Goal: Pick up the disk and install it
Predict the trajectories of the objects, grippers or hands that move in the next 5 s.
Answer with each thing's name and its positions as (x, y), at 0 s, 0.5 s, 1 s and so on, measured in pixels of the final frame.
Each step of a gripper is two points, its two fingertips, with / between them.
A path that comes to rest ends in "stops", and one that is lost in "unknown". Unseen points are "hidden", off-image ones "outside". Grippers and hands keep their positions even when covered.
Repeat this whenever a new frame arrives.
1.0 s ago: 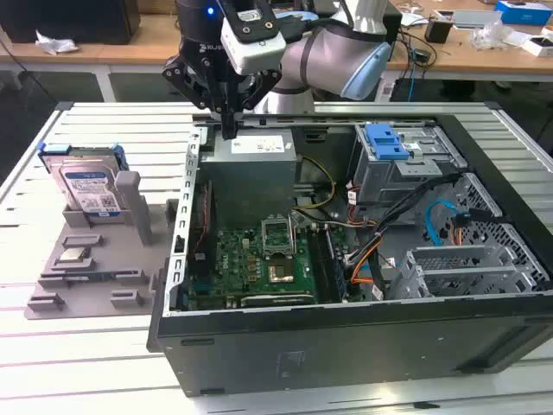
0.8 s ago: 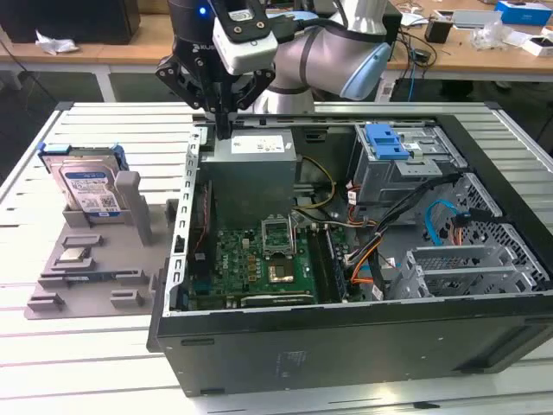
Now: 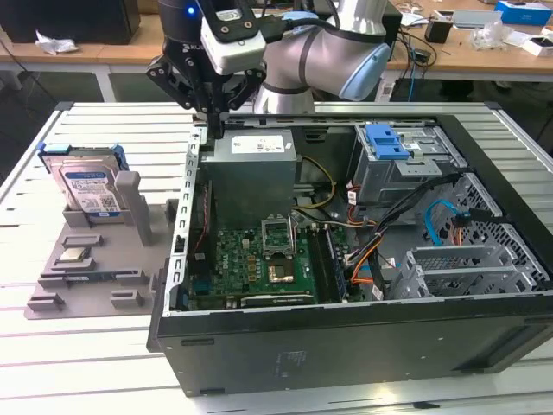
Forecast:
gripper: (221, 136)/(220, 136) (213, 136)/(213, 136) (204, 136)/(203, 136) (196, 137)/(195, 136) (190, 137)/(190, 137) (182, 137)/(181, 137) (178, 137)/(177, 137) (176, 137)/(175, 137) (171, 137)/(171, 137) (167, 137)/(167, 137) (164, 137)/(163, 137)

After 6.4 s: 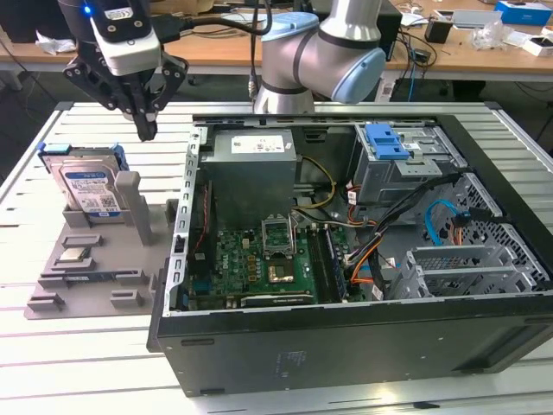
gripper: (155, 137)/(154, 137) (148, 137)/(148, 137) (144, 137)/(143, 137) (136, 137)/(136, 137) (126, 138)/(126, 138) (118, 138)/(118, 138) (111, 138)/(110, 138) (97, 137)/(97, 137) (82, 136)/(81, 136) (67, 137)/(67, 137) (59, 137)/(58, 137)

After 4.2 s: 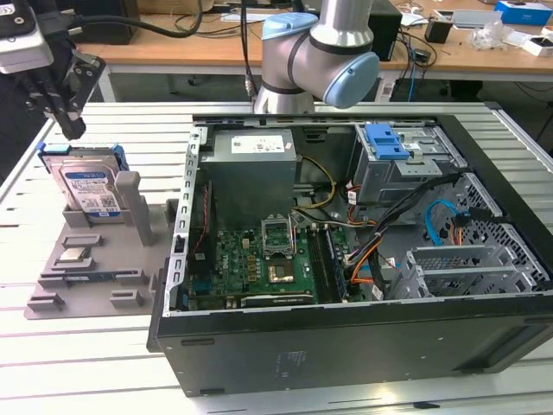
gripper: (77, 136)/(76, 136) (64, 137)/(64, 137) (56, 137)/(56, 137) (47, 137)/(47, 137) (39, 138)/(39, 138) (36, 137)/(35, 137) stops

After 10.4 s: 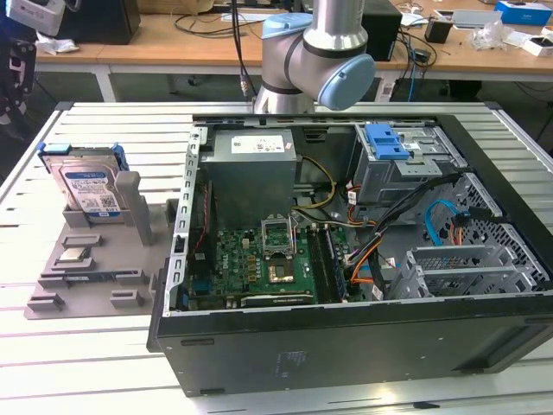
gripper: (24, 136)/(24, 137) (24, 137)/(23, 137) (23, 137)/(23, 137) (23, 137)/(23, 137) (23, 137)/(22, 138) (26, 133)/(18, 142) (30, 125)/(12, 148) (34, 122)/(16, 144) (42, 120)/(25, 142) (48, 126)/(32, 147) (54, 130)/(39, 151)

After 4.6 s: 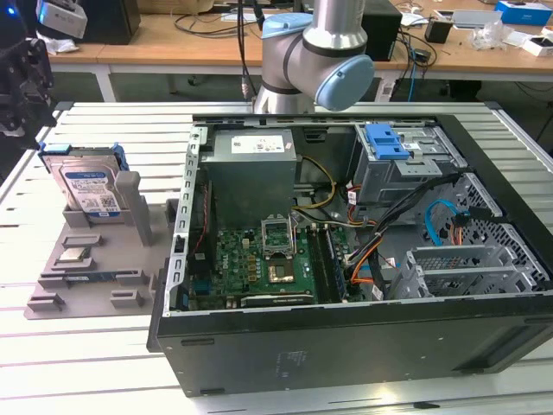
gripper: (50, 128)/(34, 149) (56, 131)/(41, 152) (61, 134)/(49, 154) (66, 137)/(54, 156) (70, 143)/(61, 163) (78, 152)/(70, 172) (82, 160)/(75, 179) (82, 161)/(75, 181) (83, 161)/(75, 181) (82, 166)/(77, 178) (82, 166)/(77, 178)

